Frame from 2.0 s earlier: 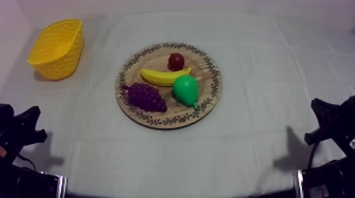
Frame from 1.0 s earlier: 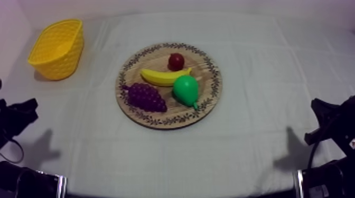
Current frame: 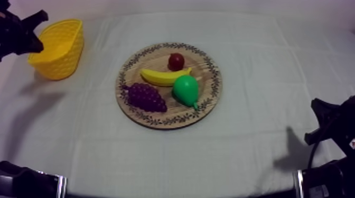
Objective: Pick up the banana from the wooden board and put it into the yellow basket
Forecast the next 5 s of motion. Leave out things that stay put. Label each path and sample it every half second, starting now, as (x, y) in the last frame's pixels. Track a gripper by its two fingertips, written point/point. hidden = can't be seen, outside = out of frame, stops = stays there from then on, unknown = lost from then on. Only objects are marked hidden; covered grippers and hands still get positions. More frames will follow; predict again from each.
yellow banana: (165, 78) (165, 78) (165, 78) (165, 78) (165, 78) (165, 78) (165, 78) (165, 78) (165, 78) (163, 75) (160, 65)
robot's left gripper: (41, 50)/(41, 50) (90, 37)/(90, 37) (144, 27)/(144, 27) (150, 28)/(150, 28) (140, 31)/(142, 36) (140, 37)/(147, 55) (153, 56)/(161, 74) (156, 66)/(166, 86) (158, 69)/(168, 88) (162, 73)/(169, 84) (163, 70)/(168, 79)

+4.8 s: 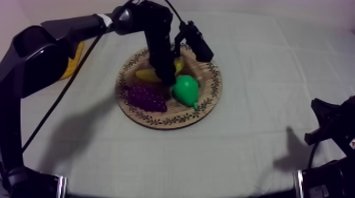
yellow banana: (160, 73) (159, 54) (133, 34) (96, 23) (63, 28) (53, 45) (52, 58) stops
red cherry: hidden hidden (166, 58) (174, 56) (173, 58) (166, 62) (164, 64) (168, 61) (171, 58) (174, 55) (173, 58)
robot's left gripper: (162, 74)/(168, 83) (160, 55)/(167, 65) (140, 37)/(147, 47) (98, 22)/(106, 29) (65, 29)/(72, 33) (55, 37)/(63, 40) (53, 43)/(65, 44) (53, 34)/(56, 34) (46, 30)/(46, 30) (42, 72)/(42, 72) (45, 112)/(46, 112)

